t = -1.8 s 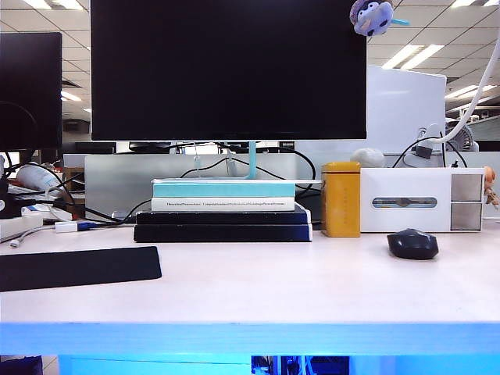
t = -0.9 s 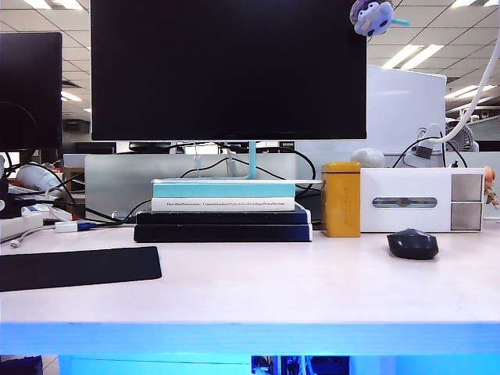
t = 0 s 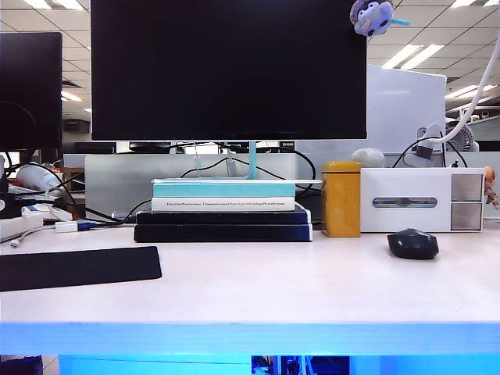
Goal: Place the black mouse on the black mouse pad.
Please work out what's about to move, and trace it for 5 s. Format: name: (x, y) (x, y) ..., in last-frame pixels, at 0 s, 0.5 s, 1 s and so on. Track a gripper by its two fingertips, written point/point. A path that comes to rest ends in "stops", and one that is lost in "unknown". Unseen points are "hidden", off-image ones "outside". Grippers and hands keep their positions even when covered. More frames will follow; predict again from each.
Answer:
left gripper: outside outside (23, 118)/(26, 116) (41, 120)/(43, 117) (55, 141)/(58, 139) (66, 149)/(69, 146) (72, 151)/(74, 148) stops
right gripper: outside outside (412, 112)/(415, 116) (411, 136)/(455, 133) (403, 188)/(460, 180) (384, 204)/(439, 198) (374, 218)/(425, 212) (370, 232)/(419, 226) (365, 239)/(414, 232) (366, 243)/(409, 235) (367, 244)/(408, 237)

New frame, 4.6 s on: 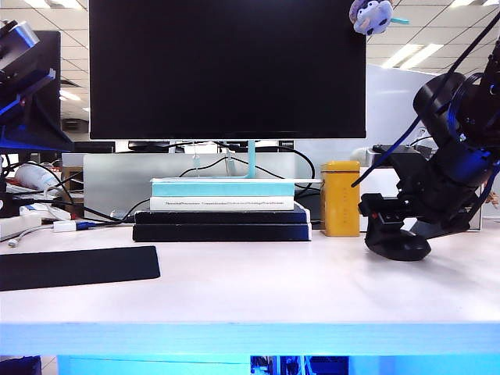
black computer mouse: (404, 245) (404, 244) (404, 239) (404, 226) (371, 186) (300, 157) (244, 149) (163, 130) (118, 166) (92, 215) (85, 242)
left gripper: (71, 151)/(73, 148) (71, 151)/(74, 148) (72, 151)/(74, 148) (73, 148)/(75, 145) (64, 141)/(67, 138) (46, 126)/(49, 123) (44, 70)/(47, 67) (12, 98)/(16, 95) outside outside outside
right gripper: (367, 244)/(408, 237) (367, 243)/(408, 236) (367, 238)/(408, 230) (367, 226)/(408, 217) (336, 188)/(377, 179) (265, 159)/(305, 152) (203, 151)/(245, 143) (108, 130)/(164, 125) (68, 164)/(121, 160) (43, 213)/(94, 209) (38, 241)/(89, 236)

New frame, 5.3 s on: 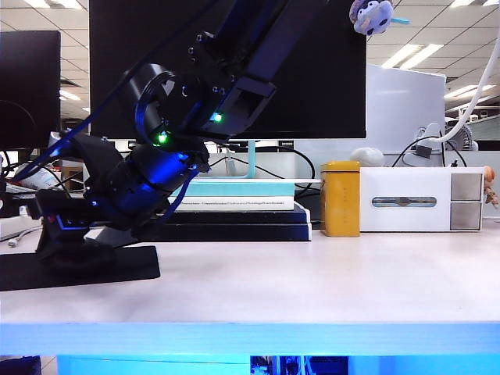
black computer mouse: (81, 256) (81, 258) (83, 257) (92, 255) stops
left gripper: outside outside outside outside outside outside outside outside outside (10, 82)/(12, 79) (20, 134)/(23, 130)
right gripper: (36, 255)/(86, 250) (37, 260)/(89, 255) (38, 264)/(96, 258) (50, 257)/(109, 251) (44, 225)/(106, 222) (90, 158)/(146, 160) (175, 101)/(218, 108) (228, 51)/(270, 67) (262, 31)/(305, 49) (299, 72)/(344, 72) (363, 130)/(414, 122)

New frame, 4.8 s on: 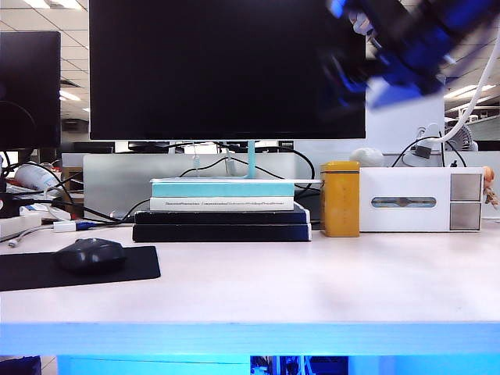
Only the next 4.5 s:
right gripper: (325, 117)/(372, 107) (405, 130)/(459, 125) (460, 118)/(498, 116) (492, 117)/(498, 116) outside outside outside outside outside outside

